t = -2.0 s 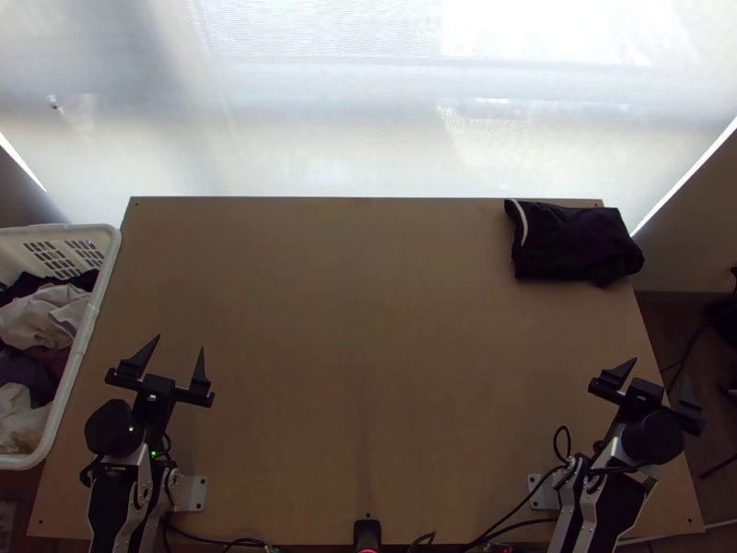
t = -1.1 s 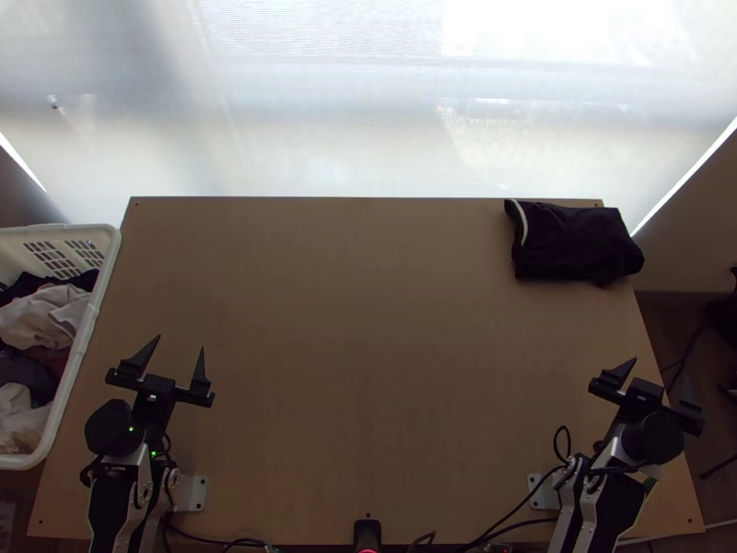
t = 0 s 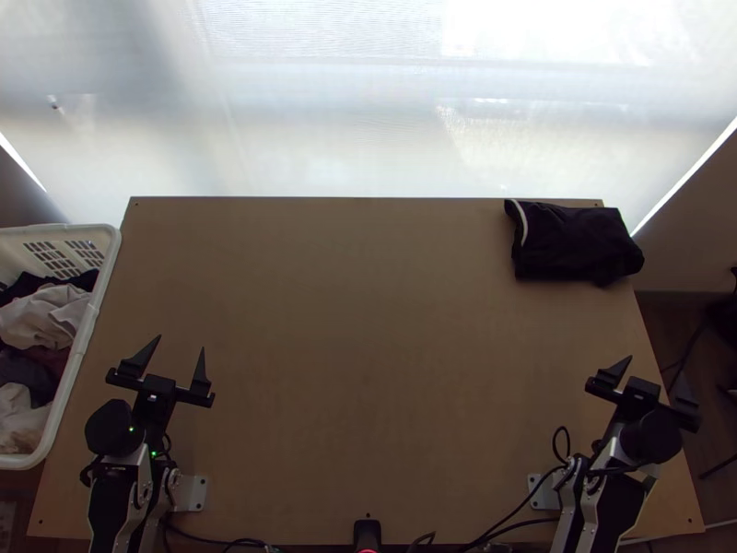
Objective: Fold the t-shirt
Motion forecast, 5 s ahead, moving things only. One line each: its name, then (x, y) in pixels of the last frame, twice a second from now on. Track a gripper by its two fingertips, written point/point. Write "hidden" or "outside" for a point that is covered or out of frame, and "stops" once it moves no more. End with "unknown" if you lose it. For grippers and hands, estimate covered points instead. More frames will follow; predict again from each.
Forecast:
white t-shirt: (44, 317) (44, 317) (44, 317) (44, 317) (44, 317) (44, 317) (44, 317) (44, 317) (45, 313) (76, 294) (218, 292)
robot's left gripper: (168, 339)/(211, 353) (168, 339)/(211, 353) (184, 338)/(224, 357) (88, 297)/(142, 298) outside/(11, 294) outside/(22, 312) (1, 318)/(34, 305) (25, 301)/(47, 296) (50, 296)/(50, 296) (67, 261)/(67, 261) (222, 267)/(222, 267)
robot's right gripper: (626, 354)/(680, 370) (608, 347)/(662, 359) (597, 341)/(650, 352) (607, 299)/(665, 306) (579, 256)/(636, 257) (541, 257)/(595, 247) (517, 267)/(566, 255) (506, 268)/(553, 256) (487, 274)/(531, 259) (477, 288)/(519, 271) (483, 314)/(525, 296)

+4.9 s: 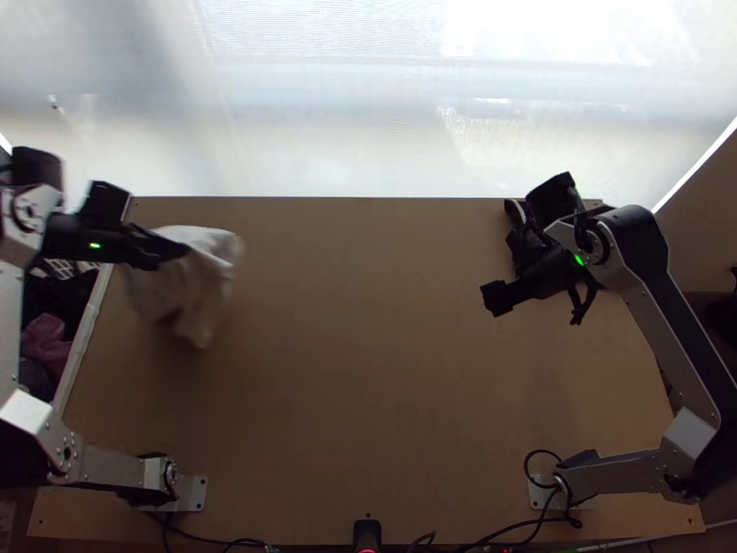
white t-shirt: (184, 280) (333, 337) (391, 366) (391, 366) (391, 366) (391, 366) (392, 366) (395, 365) (408, 359) (422, 360) (433, 361)
robot's left gripper: (183, 252)/(183, 252) (356, 320)/(356, 320) (431, 312)/(445, 353) (331, 303)/(346, 338) (295, 348)/(305, 382) (303, 344)/(315, 376) (317, 349)/(324, 369) (305, 342)/(307, 347) (263, 329)/(263, 329) (279, 338)/(279, 338) (316, 328)/(330, 362)
robot's right gripper: (480, 308)/(521, 290) (517, 334)/(560, 322) (527, 354)/(571, 344) (480, 354)/(518, 336) (401, 352)/(432, 324) (374, 355)/(399, 330) (391, 350)/(408, 332) (411, 327)/(413, 325) (466, 300)/(468, 299) (530, 322)/(532, 322) (520, 349)/(558, 347)

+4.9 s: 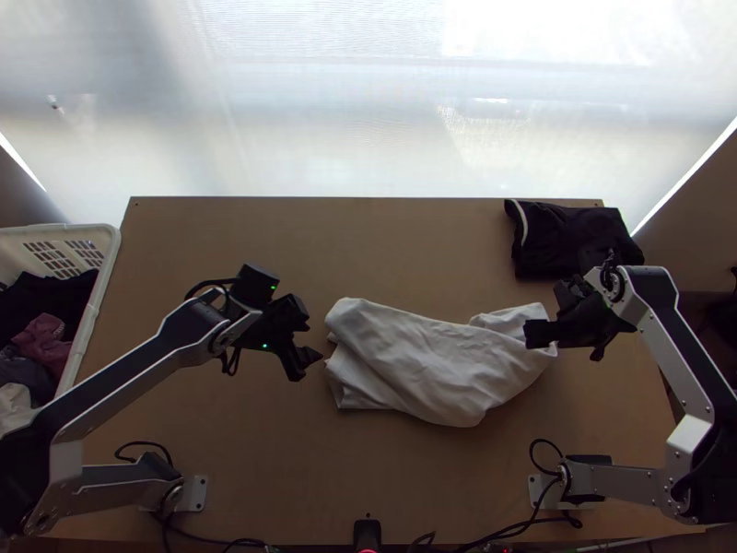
white t-shirt: (433, 361) (433, 361) (432, 364) (423, 362) (377, 334) (316, 292) (328, 282) (368, 306) (332, 336) (306, 360) (299, 369)
robot's left gripper: (307, 332)/(321, 362) (351, 310)/(364, 346) (380, 323)/(387, 354) (367, 344)/(367, 344) (316, 291)/(316, 291) (248, 196)/(248, 196) (355, 212)/(355, 212) (431, 228)/(431, 228) (257, 277)/(257, 277) (168, 334)/(169, 335) (146, 316)/(177, 353)
robot's right gripper: (523, 347)/(557, 346) (520, 354)/(560, 353) (520, 355)/(560, 354) (521, 350)/(561, 349) (513, 346)/(553, 343) (507, 347)/(546, 343) (507, 349)/(545, 344) (514, 355)/(554, 352) (507, 355)/(546, 351) (468, 363)/(503, 349) (417, 362)/(447, 337)

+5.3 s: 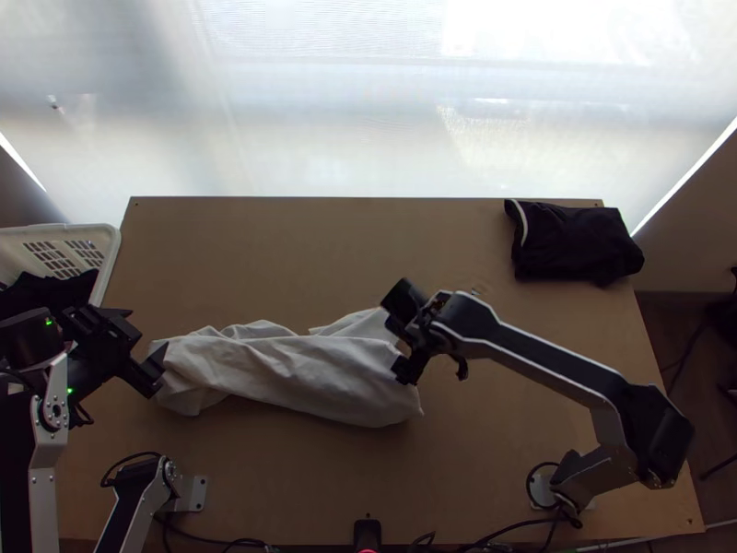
robot's left gripper: (134, 313)/(171, 346) (118, 311)/(159, 340) (113, 316)/(156, 345) (114, 318)/(157, 345) (118, 310)/(160, 338) (122, 309)/(163, 338) (121, 308)/(163, 338) (134, 313)/(173, 345) (160, 318)/(189, 352) (157, 313)/(187, 345) (150, 302)/(182, 333)
robot's right gripper: (403, 366)/(425, 330) (399, 366)/(413, 328) (392, 350)/(403, 321) (391, 332)/(391, 331) (413, 323)/(421, 309) (386, 344)/(409, 317) (376, 355)/(401, 335) (371, 371)/(394, 355) (374, 372)/(378, 369) (373, 357)/(373, 357) (393, 299)/(393, 299)

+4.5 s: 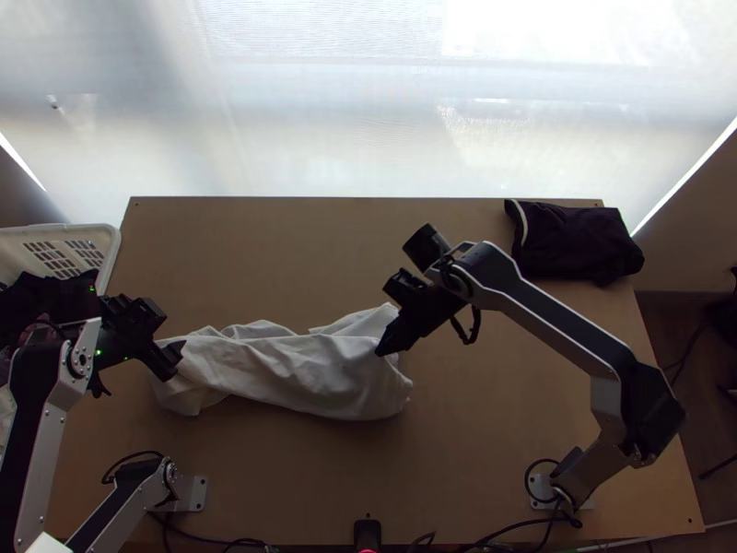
white t-shirt: (297, 368) (307, 364) (317, 361) (330, 366) (339, 378) (341, 380) (338, 375) (327, 356) (306, 324) (294, 347) (336, 317)
robot's left gripper: (157, 313)/(187, 345) (150, 302)/(182, 333) (181, 303)/(207, 339) (206, 319)/(224, 356) (208, 299)/(224, 334) (220, 337)/(227, 374) (213, 364)/(215, 372) (175, 289)/(175, 289) (134, 275)/(134, 275) (91, 319)/(91, 319) (184, 185)/(184, 185)
robot's right gripper: (373, 357)/(373, 357) (393, 299)/(393, 299) (445, 313)/(445, 313) (475, 397)/(475, 396) (487, 449)/(487, 449) (481, 437)/(481, 436) (478, 429)/(478, 429) (475, 367)/(475, 367) (495, 314)/(496, 313) (524, 331)/(524, 331) (528, 313)/(529, 313)

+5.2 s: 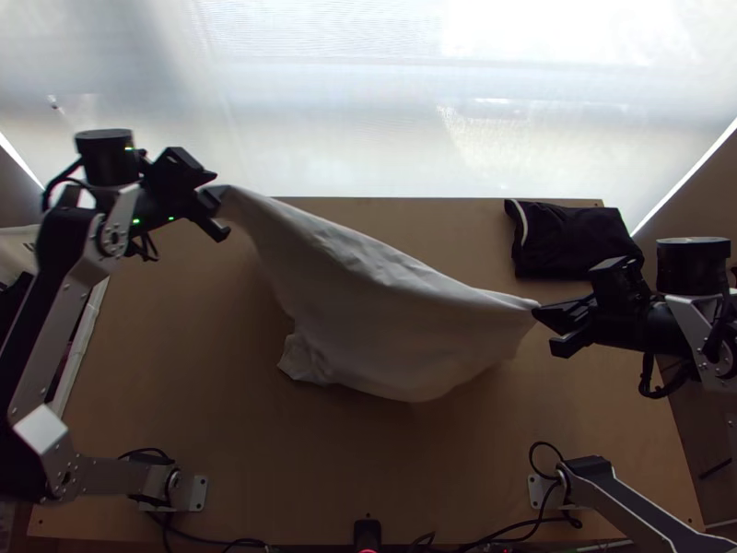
white t-shirt: (371, 312) (391, 320) (394, 324) stops
robot's left gripper: (219, 176)/(234, 191) (213, 191)/(245, 223) (287, 196)/(306, 233) (342, 196)/(350, 233) (360, 202)/(365, 237) (359, 207)/(363, 243) (355, 209)/(359, 243) stops
robot's right gripper: (529, 313)/(529, 313) (524, 318)/(524, 318) (515, 343)/(515, 343) (507, 378)/(507, 378) (493, 408)/(518, 392) (507, 352)/(539, 343) (492, 331)/(523, 323) (476, 380)/(503, 366) (478, 410)/(503, 389) (498, 377)/(527, 361) (493, 340)/(521, 330)

